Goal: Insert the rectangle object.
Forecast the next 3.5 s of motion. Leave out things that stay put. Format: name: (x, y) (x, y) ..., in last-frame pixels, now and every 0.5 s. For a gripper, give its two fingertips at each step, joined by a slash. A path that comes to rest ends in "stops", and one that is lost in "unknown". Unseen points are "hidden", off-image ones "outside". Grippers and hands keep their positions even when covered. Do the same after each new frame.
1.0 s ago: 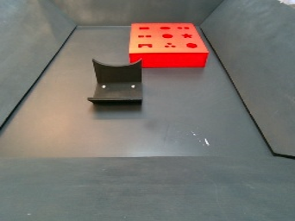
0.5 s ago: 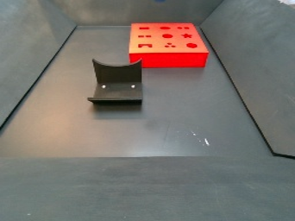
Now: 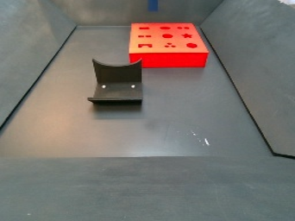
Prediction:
blue rectangular peg: (153, 5) (147, 8) (141, 11) (141, 14) (144, 14) stops
robot gripper: outside outside outside outside (138, 1)/(151, 0) (138, 11)/(150, 10) (137, 15)/(150, 14) (137, 17)/(150, 16)

